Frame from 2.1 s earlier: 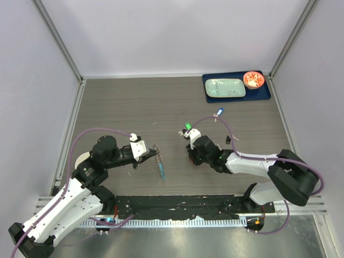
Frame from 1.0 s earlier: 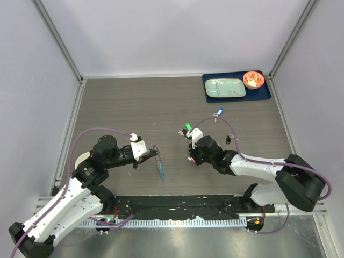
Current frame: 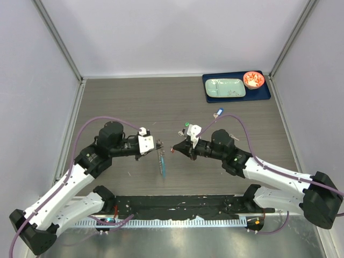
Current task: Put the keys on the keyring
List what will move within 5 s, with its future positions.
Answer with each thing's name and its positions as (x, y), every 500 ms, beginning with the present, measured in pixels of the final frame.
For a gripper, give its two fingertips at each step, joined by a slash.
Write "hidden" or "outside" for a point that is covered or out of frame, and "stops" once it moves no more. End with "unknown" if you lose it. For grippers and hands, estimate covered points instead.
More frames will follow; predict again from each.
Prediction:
key with red tag: (173, 150) (170, 152) (169, 160) stops
robot's left gripper: (161, 147)/(161, 147) (161, 154)/(161, 154) (163, 156)/(163, 156) stops
robot's right gripper: (173, 147)/(173, 147) (171, 149)/(171, 149) (170, 157)/(170, 157) stops

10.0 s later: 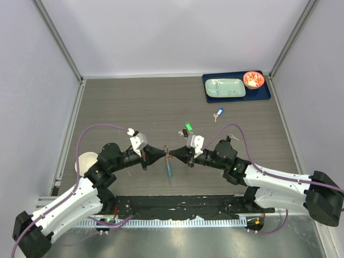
metal keyring holder with blue handle: (168, 162) (167, 162) (164, 160) (163, 162) (163, 162) (160, 158) (163, 159) stops
key with red tag: (170, 156) (169, 154) (168, 150) (166, 152) (165, 153) (163, 151) stops
robot's left gripper: (165, 152)/(166, 152) (164, 150)/(164, 150) (162, 148)/(162, 148) (160, 149)/(160, 149) (160, 151)/(160, 151) (158, 147)/(159, 148) (160, 147)/(160, 147) (161, 145)/(161, 145) (163, 146)/(163, 146) stops
robot's right gripper: (169, 153)/(169, 153) (168, 152)/(168, 152) (167, 152)/(167, 152) (166, 152)/(166, 152) (166, 154)/(166, 154) (167, 155)/(170, 148) (172, 149)/(175, 143) (169, 150)/(171, 145) (169, 149)/(170, 145) (169, 148)/(170, 146) (169, 148)/(169, 148)

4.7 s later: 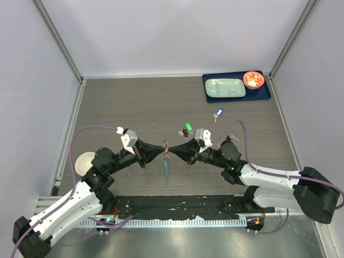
robot's right gripper: (169, 148)/(169, 148) (168, 148)/(168, 148) (167, 150)/(167, 150) (170, 151)/(172, 147) (169, 154)/(171, 148) (166, 152)/(168, 147) (165, 151)/(166, 148) (167, 151)/(167, 151) (166, 152)/(166, 152) (165, 154)/(165, 154) (170, 151)/(173, 145)

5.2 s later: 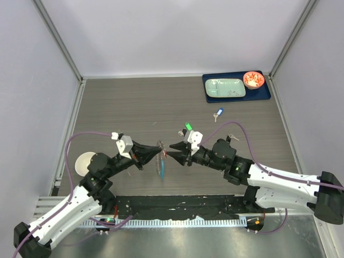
metal keyring holder with blue handle: (160, 159) (164, 159) (164, 159) (168, 162) (171, 166) (172, 168) (172, 168) (172, 166) (168, 165) (165, 164) (165, 163)
key with red tag: (164, 153) (166, 156) (168, 155) hidden hidden hidden (177, 161) (178, 162) hidden hidden hidden
robot's left gripper: (161, 148)/(161, 148) (161, 148)/(161, 148) (157, 144)/(159, 148) (159, 145)/(164, 153) (163, 148)/(167, 159) (168, 150)/(170, 157) (170, 154)/(171, 157) (170, 154)/(171, 154) (165, 153)/(165, 153) (163, 151)/(163, 151) (160, 147)/(161, 148)
robot's right gripper: (167, 152)/(169, 146) (164, 152)/(165, 147) (168, 151)/(168, 151) (171, 147)/(171, 147) (173, 152)/(173, 152) (174, 155)/(174, 155) (173, 156)/(173, 156) (174, 155)/(174, 155) (172, 155)/(172, 155) (169, 155)/(169, 155) (169, 153)/(169, 153)

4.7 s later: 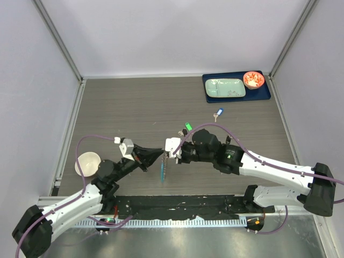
metal keyring holder with blue handle: (164, 163) (165, 163) (165, 164) (164, 165) (170, 166) (167, 165) (162, 167) (166, 168) (168, 164) (154, 150) (143, 138)
robot's left gripper: (162, 148)/(162, 149) (156, 145)/(159, 149) (164, 147)/(168, 156) (172, 154)/(172, 157) (169, 153)/(169, 153) (163, 151)/(163, 151) (160, 147)/(161, 148) (155, 143)/(159, 148) (163, 148)/(167, 157) (149, 139)/(159, 150) (128, 134)/(143, 141)
robot's right gripper: (168, 153)/(168, 153) (173, 154)/(173, 154) (175, 155)/(175, 155) (174, 156)/(174, 156) (174, 154)/(174, 154) (170, 154)/(170, 154) (167, 152)/(167, 152) (171, 154)/(171, 154) (172, 154)/(172, 154) (164, 144)/(164, 144) (147, 124)/(147, 124)

